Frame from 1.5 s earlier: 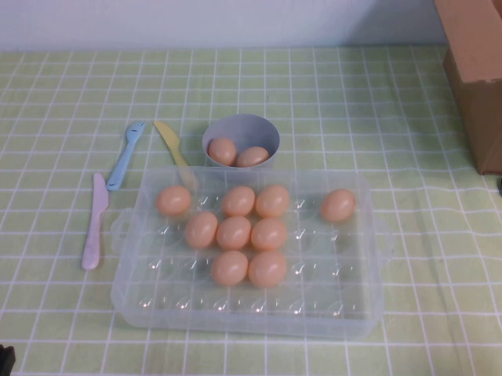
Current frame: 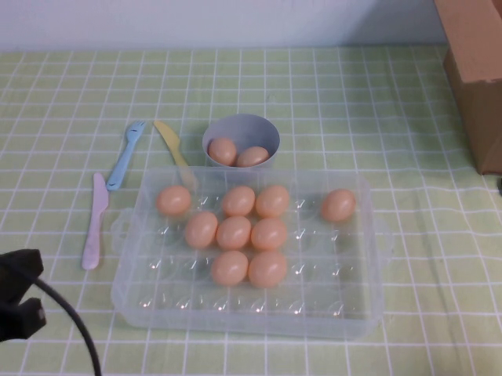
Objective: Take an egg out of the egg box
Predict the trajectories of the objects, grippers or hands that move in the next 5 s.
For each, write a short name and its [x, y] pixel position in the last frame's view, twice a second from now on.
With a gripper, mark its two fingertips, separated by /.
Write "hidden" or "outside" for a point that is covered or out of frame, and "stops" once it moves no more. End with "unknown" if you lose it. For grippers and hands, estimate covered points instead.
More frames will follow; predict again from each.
brown egg: [173, 201] [173, 201] [173, 201] [173, 201] [173, 201] [173, 201] [173, 201] [173, 201] [176, 196] [178, 190] [175, 179]
robot's left gripper: [32, 262]/[32, 262] [79, 271]/[79, 271] [132, 197]/[132, 197] [180, 181]/[181, 181] [182, 193]/[186, 221] [174, 182]/[179, 210] [174, 189]/[178, 215] [169, 183]/[174, 210] [170, 182]/[175, 207] [173, 178]/[178, 203] [173, 180]/[177, 203]

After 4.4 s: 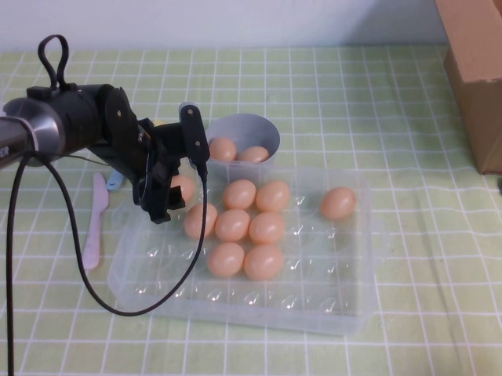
brown egg: [178, 190] [175, 181] [171, 166] [220, 93] [236, 100] [245, 121] [249, 130] [252, 139] stops
robot's left gripper: [173, 178]/[178, 203] [173, 180]/[177, 203] [164, 161]/[169, 186] [212, 81]/[227, 100] [238, 112]/[253, 125] [239, 119]/[254, 133] [236, 122]/[255, 143] [238, 65]/[255, 85] [161, 87]/[162, 87] [59, 192]/[59, 192] [44, 219]/[44, 219]

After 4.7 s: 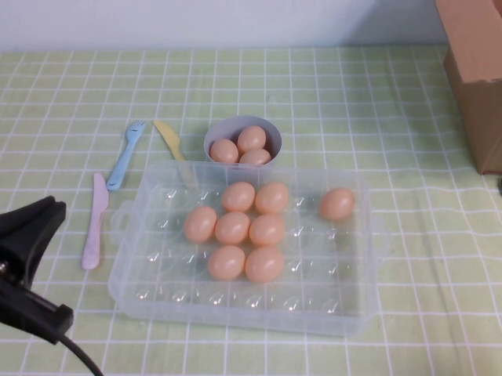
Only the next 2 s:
robot's left gripper: [56, 207]/[56, 207] [20, 230]/[20, 230] outside outside outside

